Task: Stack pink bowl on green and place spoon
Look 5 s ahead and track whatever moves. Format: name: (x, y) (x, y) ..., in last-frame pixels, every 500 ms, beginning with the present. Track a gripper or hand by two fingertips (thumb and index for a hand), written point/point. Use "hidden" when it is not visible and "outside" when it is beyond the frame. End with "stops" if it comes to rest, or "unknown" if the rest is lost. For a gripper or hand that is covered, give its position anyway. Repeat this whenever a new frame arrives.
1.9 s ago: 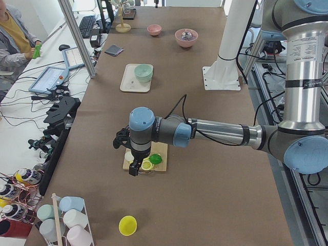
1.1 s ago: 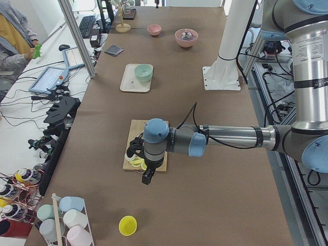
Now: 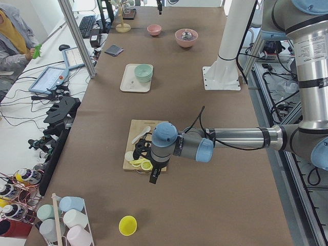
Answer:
small pink bowl: (154, 30) (154, 30) (154, 30) (154, 30) (153, 30) (147, 33) (148, 41) (151, 50) (152, 56) (152, 58) (152, 60)
hand on the left: (34, 49)/(37, 52) (34, 49)/(37, 52) (34, 49)/(36, 52) (34, 48)/(36, 51) (34, 48)/(36, 51) (31, 52)/(31, 56) (29, 53)/(30, 57) stops
robot's left gripper: (154, 179)/(160, 162) (154, 173)/(160, 157) (153, 171)/(159, 154) (152, 169)/(158, 153) (152, 166)/(156, 150) (149, 154)/(149, 139) (138, 145)/(135, 133) (142, 140)/(138, 130) (143, 138)/(139, 130) (142, 138)/(140, 133) (141, 136)/(141, 135)
robot's right gripper: (160, 14)/(158, 9) (158, 19)/(157, 15) (156, 25)/(156, 20) (155, 27)/(155, 23) (154, 27)/(154, 26) (149, 29)/(149, 29) (147, 37)/(147, 37) (151, 48)/(152, 48) (154, 54)/(154, 53) (153, 56)/(154, 56) (153, 57)/(153, 57)

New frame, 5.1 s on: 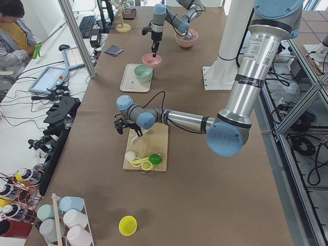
small pink bowl: (152, 60) (148, 63) (145, 66) (143, 69) stops
white spoon: (141, 134) (139, 130) (138, 123) (137, 113) (137, 93) (139, 73) (140, 72) hidden hidden hidden hidden
robot's left gripper: (141, 135)/(140, 134) (138, 129)/(138, 128) (138, 127)/(138, 127) (138, 118)/(138, 118) (140, 89)/(140, 89) (139, 71)/(139, 71) (139, 69)/(138, 68) (143, 74)/(138, 66) (144, 93)/(141, 81) (144, 133)/(148, 119) (145, 157)/(152, 142)
robot's right gripper: (153, 57)/(153, 57) (149, 59)/(150, 59) (146, 63)/(146, 63) (143, 62)/(145, 61) (142, 46)/(146, 43) (144, 32)/(147, 29) (145, 30)/(148, 27) (145, 28)/(147, 25) (147, 22)/(148, 18) (149, 14)/(148, 10) (151, 12)/(149, 8)

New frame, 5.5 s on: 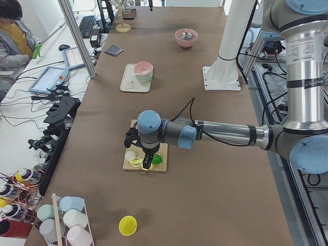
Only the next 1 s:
robot's left gripper: (149, 165)/(154, 149) (148, 162)/(152, 145) (147, 159)/(150, 142)

